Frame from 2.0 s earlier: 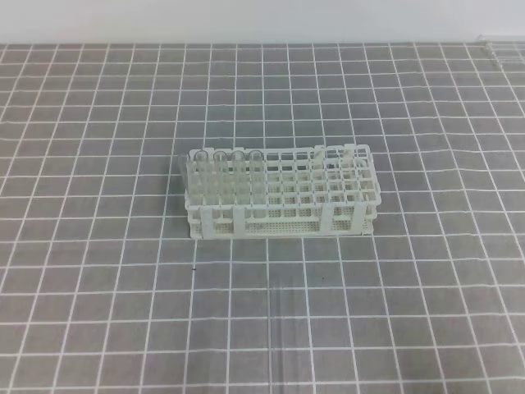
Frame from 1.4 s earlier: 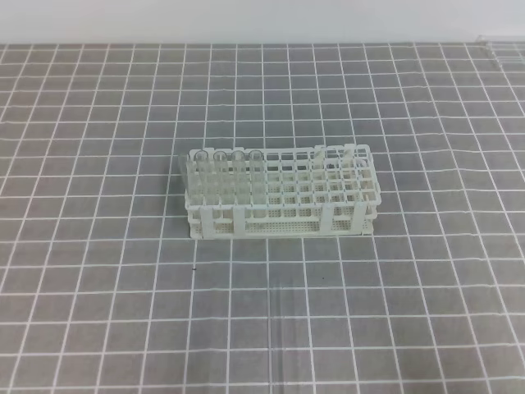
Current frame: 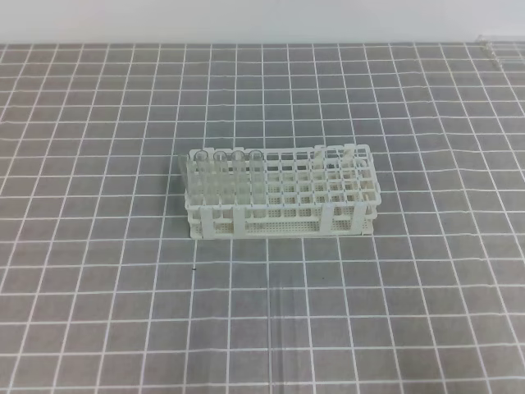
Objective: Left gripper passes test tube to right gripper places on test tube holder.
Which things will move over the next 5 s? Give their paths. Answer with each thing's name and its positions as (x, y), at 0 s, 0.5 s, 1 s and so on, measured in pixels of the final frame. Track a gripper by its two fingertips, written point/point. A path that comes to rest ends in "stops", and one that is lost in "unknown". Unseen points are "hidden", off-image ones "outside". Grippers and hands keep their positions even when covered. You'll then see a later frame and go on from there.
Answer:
clear glass test tube: (276, 337) (276, 337) (276, 337) (276, 337) (276, 337) (276, 337) (276, 337) (276, 337) hidden hidden (280, 297)
left gripper: outside outside outside outside (164, 282)/(142, 303) (319, 333)/(252, 338) (319, 357)/(258, 348) (305, 358)/(249, 349) (292, 374)/(254, 373) (283, 378)/(259, 376) (273, 336)/(269, 338)
right gripper: outside outside outside outside (483, 308)/(486, 291) (503, 371)/(502, 351) (503, 372)/(502, 352) (503, 371)/(502, 352) (500, 369)/(500, 349) (497, 368)/(496, 349) (494, 353)/(493, 334)

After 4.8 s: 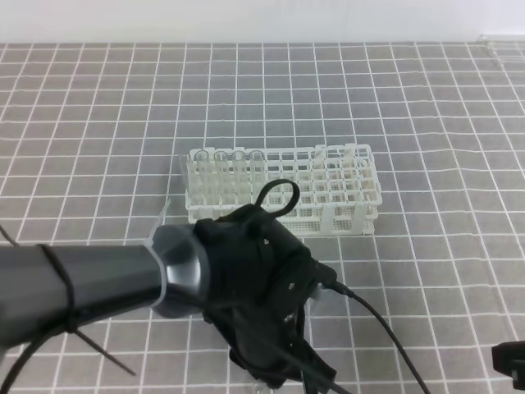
clear glass test tube: (272, 337) (293, 236) (212, 232) (211, 233) (214, 233) (225, 234) (236, 235) (244, 233) (251, 235) (271, 240) (286, 247)
left gripper: (278, 380)/(262, 378) (267, 269)/(278, 278) (200, 291)/(218, 302) (206, 283)/(224, 297) (212, 278)/(231, 294) (220, 276)/(240, 293) (227, 273)/(250, 292) (232, 273)/(252, 291) (226, 266)/(245, 302) (166, 283)/(182, 317) (89, 341)/(103, 359)
right gripper: (495, 367)/(494, 348) (494, 333)/(492, 312) (404, 308)/(400, 288) (331, 251)/(336, 232) (273, 213)/(289, 192) (234, 203)/(268, 177) (196, 194)/(248, 162) (197, 188)/(229, 170) (207, 189)/(228, 175) (227, 195)/(245, 183) (241, 205)/(259, 193)

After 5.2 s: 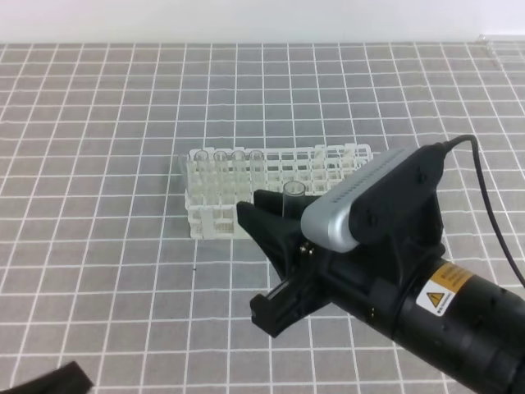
clear glass test tube: (285, 249) (285, 250) (289, 250) (327, 224) (369, 173) (325, 143) (280, 145) (275, 151) (277, 151) (277, 151) (276, 159)
left gripper: (74, 364)/(89, 382) (89, 384)/(100, 392) stops
right gripper: (240, 207)/(258, 195) (240, 208)/(258, 195) (246, 207)/(264, 195) (294, 178)/(312, 167) (333, 123)/(352, 114) (294, 95)/(311, 88) (254, 101)/(269, 95) (249, 109)/(263, 104) (252, 110)/(266, 104) (251, 110)/(265, 104) (251, 119)/(265, 112)

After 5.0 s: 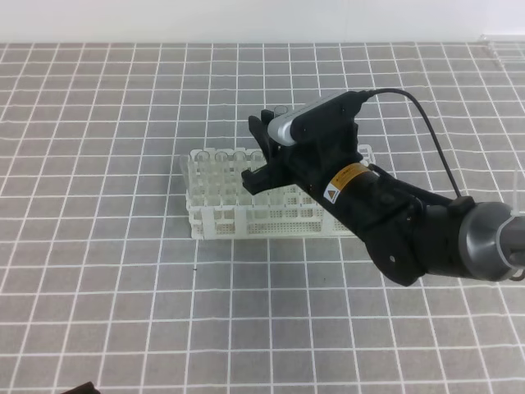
clear glass test tube: (276, 159) (274, 179) (273, 186) stops
right gripper: (251, 119)/(265, 112) (248, 122)/(266, 114) (245, 121)/(268, 109) (262, 116)/(285, 103) (348, 108)/(358, 94) (448, 213)/(461, 195) outside outside outside outside outside

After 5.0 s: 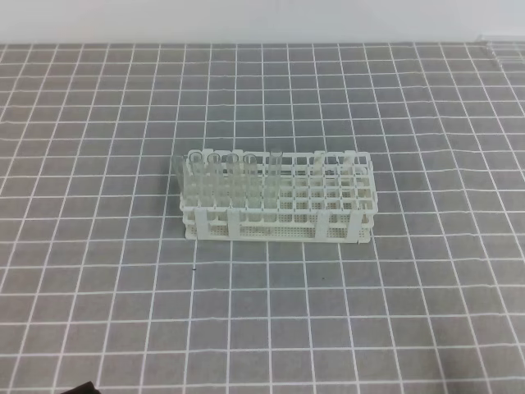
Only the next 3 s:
left gripper: (89, 384)/(100, 392) (7, 333)/(21, 344) outside outside outside outside outside

